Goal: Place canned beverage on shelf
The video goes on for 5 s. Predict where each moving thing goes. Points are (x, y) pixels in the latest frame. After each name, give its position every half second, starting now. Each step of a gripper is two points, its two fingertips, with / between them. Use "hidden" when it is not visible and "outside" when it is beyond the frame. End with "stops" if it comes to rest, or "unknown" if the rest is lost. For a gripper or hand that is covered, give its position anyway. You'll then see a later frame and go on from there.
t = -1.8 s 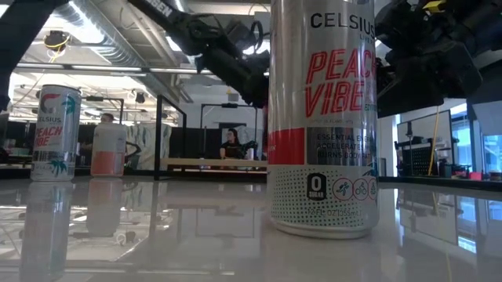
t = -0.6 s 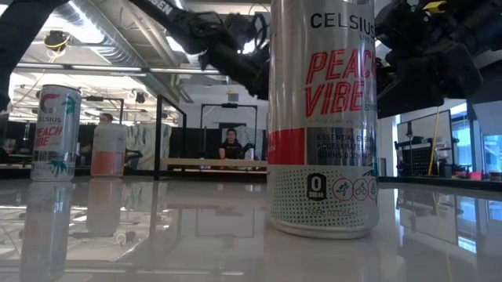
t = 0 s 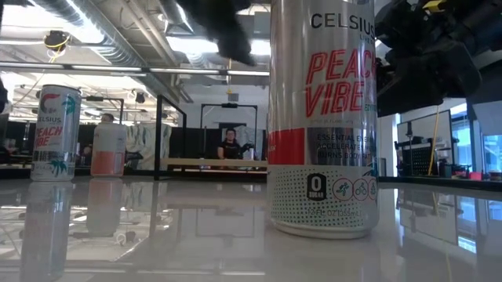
silver Celsius Peach Vibe can: (56, 133) (56, 133) (56, 133) (56, 133) (56, 133) (60, 133) (64, 134) (67, 134) (98, 91) (151, 52) (210, 56)
robot's left gripper: (255, 65)/(253, 52) (174, 51)/(174, 37) (154, 31)/(161, 10) (89, 62)/(109, 56) (71, 78)/(89, 75) (55, 94)/(67, 95) (56, 112)/(64, 113) (67, 113)/(71, 113) (88, 75)/(92, 66) (146, 39)/(149, 25) (202, 44)/(210, 34)
robot's right gripper: (355, 112)/(338, 109) (349, 101)/(333, 101) (349, 100)/(333, 101) (349, 100)/(333, 101) (351, 102)/(334, 103) (350, 100)/(333, 101) stops

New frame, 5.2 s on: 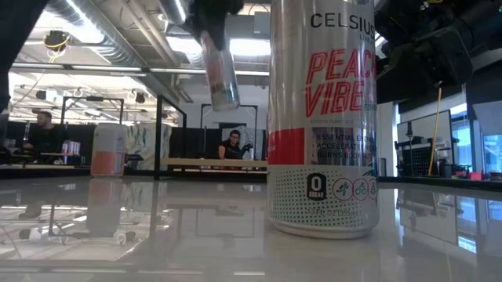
silver Celsius Peach Vibe can: (220, 70) (224, 116) (232, 121) (240, 127) (243, 127) (246, 128) stops
robot's left gripper: (211, 58)/(219, 51) (218, 101)/(226, 100) (232, 106)/(240, 104) (233, 112)/(240, 111) (237, 112)/(244, 111) (238, 112)/(246, 110) (242, 110)/(250, 109) (242, 116)/(249, 115) stops

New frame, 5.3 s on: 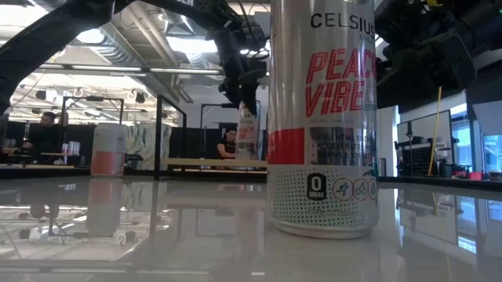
robot's left gripper: (246, 114)/(254, 113) (247, 114)/(255, 113) (246, 112)/(254, 111) (247, 111)/(256, 109) (249, 109)/(257, 109) (249, 110)/(258, 108) (247, 110)/(259, 109) (241, 68)/(253, 65) (246, 43)/(247, 27) (272, 43)/(260, 16) (278, 9)/outside
robot's right gripper: (350, 104)/(334, 103) (350, 104)/(334, 103) (351, 104)/(334, 103) (352, 103)/(334, 103) (352, 103)/(334, 103) (352, 103)/(334, 103) (352, 104)/(334, 103) (352, 103)/(334, 103) (353, 103)/(334, 104) (355, 97)/(335, 103) (351, 105)/(326, 118)

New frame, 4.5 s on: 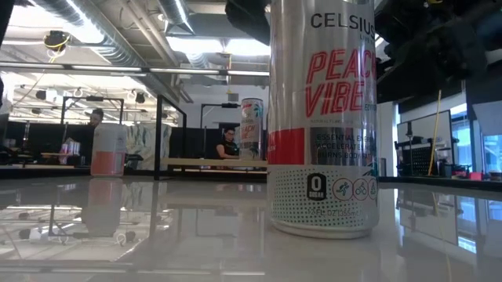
silver Celsius Peach Vibe can: (323, 102) (323, 102) (323, 102) (325, 101) (330, 100) (315, 87) (281, 78) (262, 96) (244, 115) (242, 123) (251, 125)
robot's left gripper: (272, 43)/(260, 16) (278, 9)/outside outside outside (346, 2)/outside (346, 12)/outside outside (249, 22)/(239, 7) (247, 56)/(232, 40) (262, 91)/(247, 78) (266, 89)/(250, 74)
robot's right gripper: (355, 97)/(335, 103) (351, 105)/(326, 118) (339, 107)/(318, 123) (333, 101)/(316, 120) (332, 100)/(316, 120) (332, 101)/(316, 120) (330, 103)/(316, 121) (330, 104)/(315, 121) (326, 104)/(314, 120) (318, 91)/(308, 109) (318, 91)/(308, 109)

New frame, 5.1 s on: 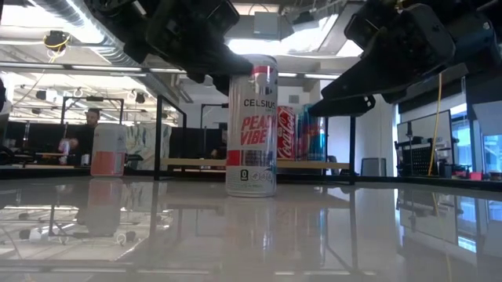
silver Celsius Peach Vibe can: (253, 125) (257, 127) (257, 127) (257, 127) (257, 127) (257, 127) (256, 112) (253, 87) (251, 61) (246, 72) (246, 99)
robot's left gripper: (267, 88)/(251, 72) (270, 90)/(258, 76) (271, 92)/(258, 75) (251, 57)/(238, 36) (214, 91)/(194, 76) (203, 86)/(168, 69) (210, 108)/(179, 96) (216, 129)/(188, 122) (185, 135)/(150, 121) (169, 125)/(142, 116) (169, 125)/(142, 116)
robot's right gripper: (318, 89)/(307, 108) (315, 85)/(305, 104) (314, 83)/(305, 103) (308, 85)/(304, 102) (306, 88)/(305, 104) (290, 116)/(297, 132) (234, 116)/(252, 125) (228, 115)/(242, 117) (231, 54)/(246, 58) (227, 66)/(243, 68) (229, 91)/(245, 94)

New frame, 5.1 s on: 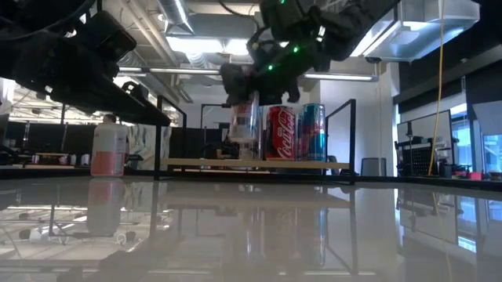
silver Celsius Peach Vibe can: (246, 104) (247, 114) (249, 125) stops
robot's left gripper: (170, 122)/(144, 112) (172, 117)/(146, 104) (173, 116)/(146, 103) (173, 116)/(146, 102) (173, 116)/(146, 102) (172, 117)/(144, 101) (172, 114)/(142, 97) (172, 114)/(142, 96) (171, 115)/(144, 94) (169, 88)/(161, 70) (106, 78)/(116, 77)
robot's right gripper: (230, 97)/(247, 99) (232, 117)/(248, 119) (233, 119)/(251, 121) (231, 118)/(251, 120) (231, 118)/(252, 120) (232, 118)/(253, 120) (223, 109)/(250, 111) (218, 81)/(244, 81) (220, 30)/(243, 31) (282, 36)/(294, 43) (349, 42)/(319, 58)

